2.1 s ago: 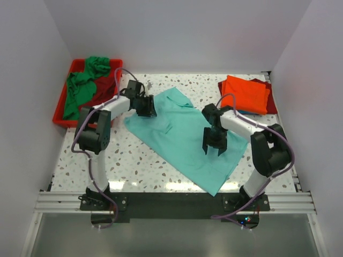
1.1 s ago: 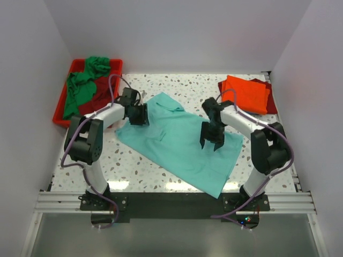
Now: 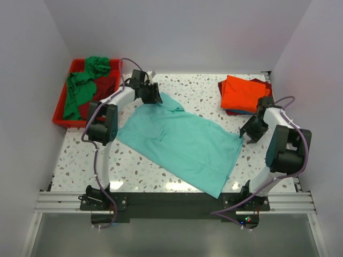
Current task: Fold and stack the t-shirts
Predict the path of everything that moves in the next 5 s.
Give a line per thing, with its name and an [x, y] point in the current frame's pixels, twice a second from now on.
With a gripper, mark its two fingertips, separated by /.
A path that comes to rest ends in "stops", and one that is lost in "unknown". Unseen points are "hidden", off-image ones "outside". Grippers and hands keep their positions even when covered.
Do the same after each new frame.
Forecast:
teal t-shirt: [184, 142] [184, 142] [184, 142] [184, 142] [185, 143] [186, 142] [187, 139] [190, 134] [187, 134] [186, 139] [186, 143]
robot's left gripper: [156, 103]/[162, 102] [157, 102]/[163, 101] [155, 101]/[162, 100] [159, 101]/[162, 101] [161, 101]/[161, 101] [159, 98]/[159, 98] [162, 89]/[162, 89] [165, 80]/[165, 80] [156, 87]/[156, 87] [148, 99]/[148, 99] [139, 116]/[139, 116]
robot's right gripper: [241, 137]/[247, 143] [239, 134]/[245, 140] [239, 134]/[245, 140] [239, 135]/[243, 139] [240, 138]/[241, 138] [245, 136]/[246, 137] [247, 131]/[247, 132] [248, 123]/[249, 123] [244, 123]/[244, 123] [244, 131]/[244, 131] [243, 137]/[243, 137]

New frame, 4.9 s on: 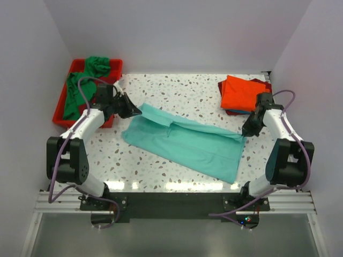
teal t-shirt: [186, 143] [185, 145] [185, 146] [184, 146] [184, 145] [183, 143] [182, 143] [183, 142] [184, 138] [182, 134] [178, 131]
robot's left gripper: [141, 112]/[141, 112] [136, 125]/[136, 125] [132, 135]/[137, 132] [140, 116]/[146, 113] [149, 122]/[154, 118] [150, 120]/[155, 117] [148, 106]/[155, 103] [150, 122]/[157, 119] [157, 109]/[164, 107] [167, 99]/[173, 97] [174, 93]/[180, 93]
robot's right gripper: [243, 135]/[244, 136] [241, 145]/[241, 145] [237, 146]/[246, 151] [233, 153]/[238, 156] [230, 161]/[235, 163] [231, 160]/[238, 163] [224, 146]/[232, 149] [216, 154]/[223, 157] [210, 159]/[218, 162] [192, 166]/[200, 168] [178, 167]/[187, 168]

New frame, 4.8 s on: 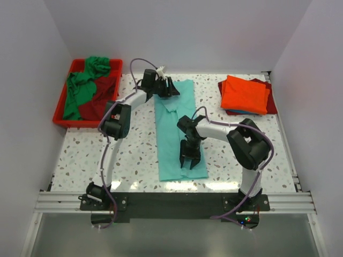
teal t-shirt: [179, 132] [176, 129] [176, 128] [176, 128] [176, 128] [176, 128] [176, 128] [176, 128] [176, 128] [175, 128] [174, 122]
robot's left gripper: [173, 95]/[179, 94] [173, 91]/[181, 91] [162, 75]/[172, 75] [137, 143]/[148, 143] [138, 156]/[148, 155] [147, 162]/[158, 161] [152, 169]/[161, 168] [156, 174]/[161, 174] [159, 176]/[159, 176] [156, 173]/[156, 173] [160, 158]/[160, 158]
robot's right gripper: [182, 167]/[190, 168] [176, 163]/[185, 164] [191, 164]/[201, 164] [194, 169]/[202, 168] [197, 172]/[204, 172] [199, 173]/[201, 173] [199, 173]/[201, 173] [199, 173]/[201, 174] [199, 173]/[200, 173] [199, 171]/[199, 171] [194, 156]/[194, 156]

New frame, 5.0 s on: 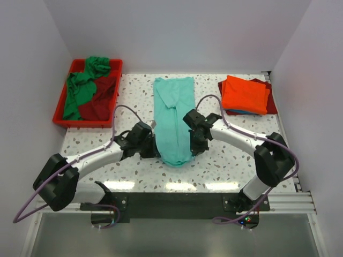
teal t-shirt: [174, 121] [175, 114] [174, 105] [174, 100] [173, 98] stops
robot's left gripper: [159, 156]/[159, 156] [161, 133]/[161, 133] [160, 115]/[160, 115] [158, 106]/[158, 106] [157, 101]/[157, 101] [157, 97]/[157, 97] [152, 97]/[160, 93] [147, 103]/[156, 99] [145, 118]/[155, 115] [145, 119]/[155, 117] [146, 121]/[153, 119]
robot's right gripper: [194, 155]/[194, 155] [191, 132]/[191, 132] [190, 118]/[190, 118] [190, 110]/[190, 110] [190, 105]/[190, 105] [189, 101]/[189, 101] [183, 98]/[190, 100] [184, 97]/[197, 101] [190, 115]/[199, 118] [192, 120]/[198, 122] [191, 123]/[193, 123]

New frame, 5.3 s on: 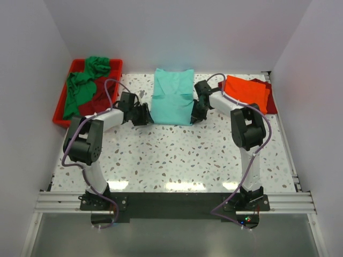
teal t-shirt: [173, 97] [173, 97] [173, 97] [173, 98] [173, 104] [174, 117] [174, 131] [175, 139] [178, 138] [179, 132] [179, 126]
robot's left gripper: [147, 124]/[154, 122] [149, 123]/[154, 121] [152, 121]/[154, 121] [153, 122]/[153, 122] [149, 128]/[149, 128] [148, 141]/[148, 141] [146, 155]/[146, 155] [147, 154]/[147, 154] [152, 145]/[152, 145] [155, 131]/[155, 131] [154, 122]/[154, 122]
robot's right gripper: [191, 123]/[192, 123] [191, 123]/[192, 124] [191, 124]/[191, 124] [191, 124]/[191, 124] [194, 129]/[194, 129] [198, 142]/[198, 142] [203, 154]/[204, 154] [205, 151]/[205, 151] [204, 137]/[204, 137] [200, 119]/[201, 119] [196, 107]/[196, 107]

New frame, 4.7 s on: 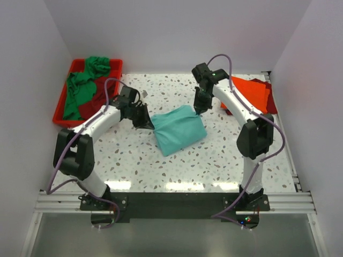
teal t-shirt: [179, 130] [178, 124] [176, 125] [178, 133] [178, 144] [179, 149] [179, 148] [178, 146] [179, 142] stops
robot's left gripper: [154, 128]/[154, 128] [154, 120]/[154, 120] [156, 125]/[156, 125] [152, 152]/[152, 152] [148, 166]/[148, 166] [148, 163]/[148, 163] [150, 158]/[150, 158] [151, 142]/[151, 142] [146, 127]/[159, 124] [148, 138]/[161, 137] [151, 145]/[162, 144]
robot's right gripper: [198, 113]/[199, 113] [196, 106]/[197, 106] [203, 127]/[203, 127] [206, 152]/[206, 152] [206, 167]/[206, 168] [205, 164]/[206, 164] [205, 155]/[206, 155] [201, 136]/[201, 136] [189, 117]/[206, 121] [197, 128]/[213, 132] [193, 134]/[207, 137]

